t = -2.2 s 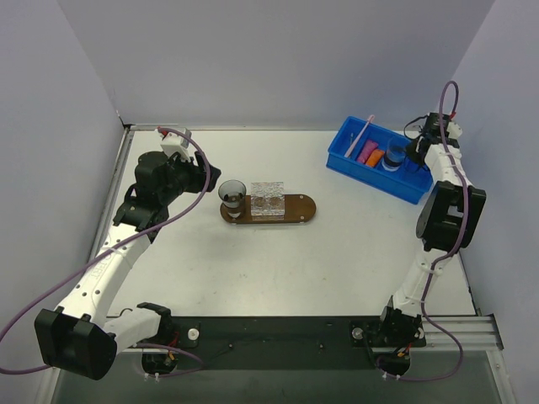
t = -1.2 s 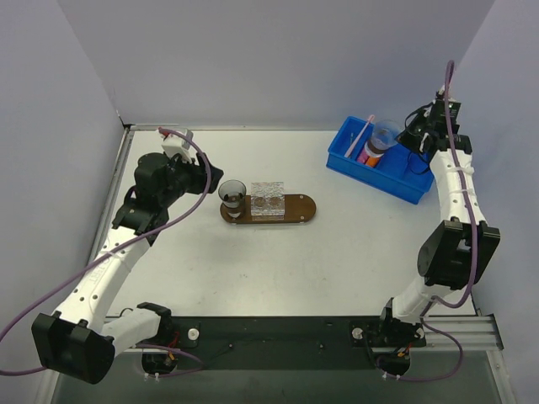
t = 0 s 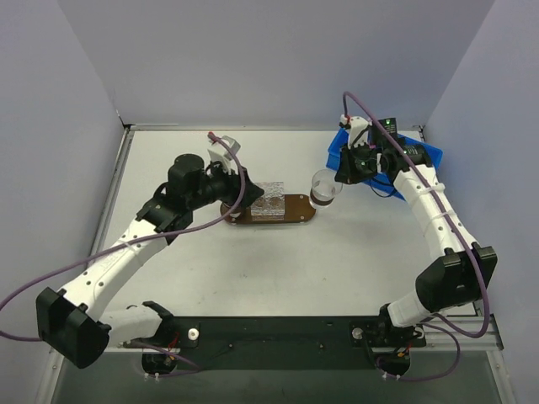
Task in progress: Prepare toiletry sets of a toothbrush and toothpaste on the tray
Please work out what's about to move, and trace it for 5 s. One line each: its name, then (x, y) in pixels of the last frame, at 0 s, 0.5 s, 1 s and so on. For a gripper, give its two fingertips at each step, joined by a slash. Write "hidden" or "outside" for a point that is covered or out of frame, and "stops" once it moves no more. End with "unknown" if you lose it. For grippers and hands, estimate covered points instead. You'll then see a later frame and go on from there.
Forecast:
clear cup with brown band: (324, 189) (306, 213) (306, 216) (304, 221) (303, 224) (299, 227) (296, 227) (293, 227) (301, 224) (315, 218) (310, 206)
robot's left gripper: (248, 182)/(263, 190) (282, 201)/(297, 209) (279, 203)/(295, 211) (288, 209)/(295, 213) (293, 215)/(293, 215) (287, 219)/(287, 219) (284, 219)/(284, 219) (284, 219)/(284, 219) (284, 213)/(290, 216) (260, 190)/(273, 202) (235, 189)/(249, 201)
robot's right gripper: (336, 179)/(338, 178) (314, 201)/(316, 199) (312, 205)/(314, 204) (310, 209)/(312, 208) (309, 212)/(311, 210) (311, 209)/(325, 202) (304, 220)/(318, 216) (301, 221)/(310, 219) (306, 219)/(309, 218) (323, 210)/(327, 209) (316, 196)/(319, 194)

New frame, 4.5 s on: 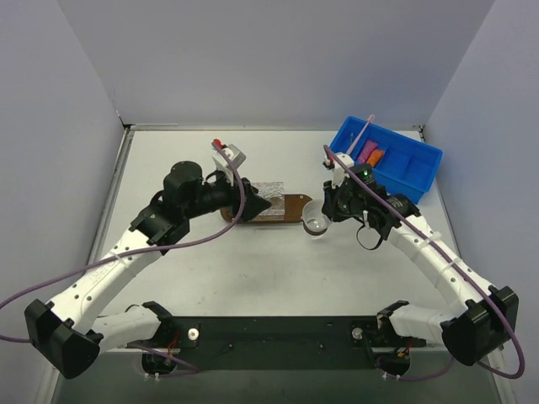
clear cup with brown band: (316, 218) (310, 205) (305, 201) (302, 198) stops
robot's left gripper: (258, 190)/(271, 202) (234, 189)/(249, 200) (231, 189)/(246, 199) (230, 189)/(246, 199) (231, 189)/(246, 200) (231, 189)/(246, 200) (225, 187)/(241, 198) (212, 184)/(230, 191) (189, 174)/(206, 171) (178, 172)/(196, 167) (170, 176)/(190, 172)
robot's right gripper: (323, 210)/(326, 208) (315, 195)/(318, 194) (309, 192)/(311, 191) (306, 188)/(308, 186) (304, 188)/(308, 185) (301, 189)/(311, 183) (302, 177)/(314, 171) (337, 164)/(349, 163) (359, 154)/(367, 156) (367, 143)/(374, 147) (364, 158)/(371, 162)

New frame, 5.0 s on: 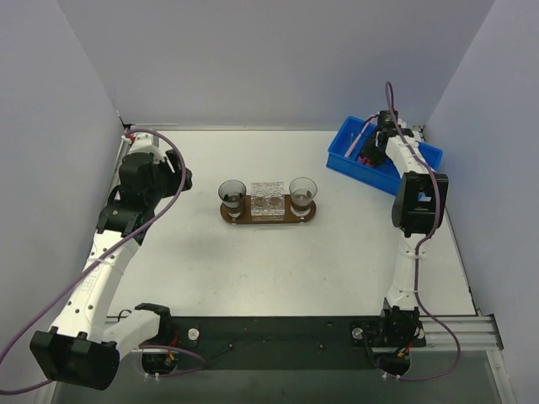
pink toothpaste tube: (367, 151) (367, 151) (367, 151) (367, 152) (364, 154) (368, 152) (374, 146) (369, 133) (321, 146) (292, 157) (288, 160)
robot's left gripper: (170, 176)/(190, 172) (170, 176)/(189, 172) (170, 176)/(189, 172) (169, 178)/(188, 174) (174, 180)/(193, 177) (183, 182)/(200, 180) (187, 177)/(203, 175) (219, 163)/(234, 162) (265, 145)/(278, 140) (275, 152)/(287, 144) (284, 149)/(287, 147)
robot's right gripper: (364, 158)/(371, 163) (364, 156)/(373, 161) (363, 156)/(371, 161) (361, 157)/(368, 163) (357, 163)/(361, 165) (363, 166)/(365, 167) (372, 154)/(374, 155) (371, 138)/(374, 139) (319, 158)/(323, 158) (291, 170)/(294, 169) (290, 170)/(293, 170)

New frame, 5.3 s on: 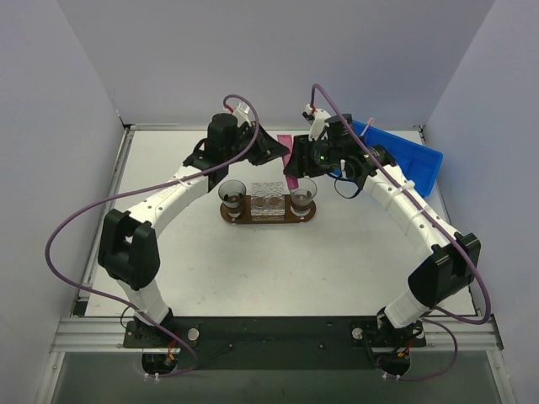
pink toothpaste tube: (289, 162) (290, 180) (288, 188) (287, 192) (286, 189) (283, 178) (282, 175) (282, 184) (278, 189) (268, 183) (263, 184)
robot's left gripper: (286, 151)/(288, 150) (291, 170)/(293, 170) (292, 180)/(293, 180) (291, 180)/(291, 181) (289, 182)/(292, 184) (290, 187)/(291, 188) (289, 188)/(290, 189) (250, 173)/(259, 176) (228, 169)/(242, 169) (248, 173)/(259, 175) (268, 184)/(273, 187)
robot's right gripper: (285, 171)/(296, 169) (306, 151)/(317, 151) (293, 165)/(298, 165) (292, 167)/(293, 168) (291, 164)/(292, 164) (289, 145)/(290, 145) (290, 147)/(291, 148) (280, 163)/(282, 162) (277, 171)/(280, 170) (269, 158)/(271, 157) (263, 161)/(265, 160)

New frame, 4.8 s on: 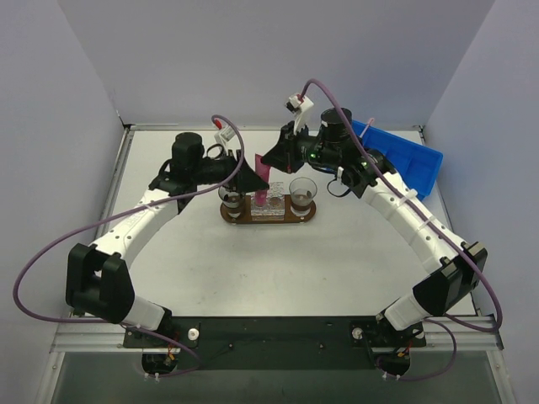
pink toothpaste tube: (262, 179) (266, 194) (271, 208) (274, 216) (276, 217) (279, 215) (281, 204) (282, 185) (278, 176) stops
robot's left gripper: (261, 183)/(269, 185) (276, 192)/(277, 193) (273, 210)/(274, 211) (276, 218)/(278, 220) (278, 218)/(280, 220) (281, 219)/(282, 221) (253, 188)/(261, 192) (227, 170)/(238, 170) (223, 171)/(235, 171) stops
robot's right gripper: (261, 159)/(263, 158) (269, 166)/(271, 165) (274, 184)/(280, 182) (275, 193)/(283, 190) (281, 191)/(288, 188) (282, 199)/(284, 198) (298, 194)/(300, 193) (287, 177)/(290, 175) (279, 172)/(281, 170) stops

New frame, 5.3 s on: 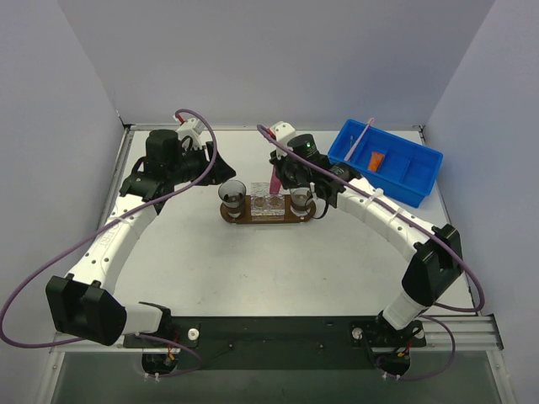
pink toothpaste tube: (276, 178) (276, 179) (275, 183) (275, 188) stops
robot's left gripper: (223, 172)/(235, 172) (223, 172)/(235, 172) (223, 172)/(235, 172) (223, 172)/(235, 173) (224, 172)/(236, 173) (217, 172)/(229, 173) (206, 169)/(219, 167) (201, 167)/(214, 165) stops
robot's right gripper: (276, 175)/(278, 173) (273, 175)/(276, 174) (273, 178)/(275, 176) (271, 180)/(274, 178) (267, 176)/(275, 170) (327, 131)/(339, 129) (363, 152)/(373, 153) (369, 155)/(377, 155) (369, 167)/(379, 166) (373, 168)/(376, 168) (375, 157)/(378, 157)

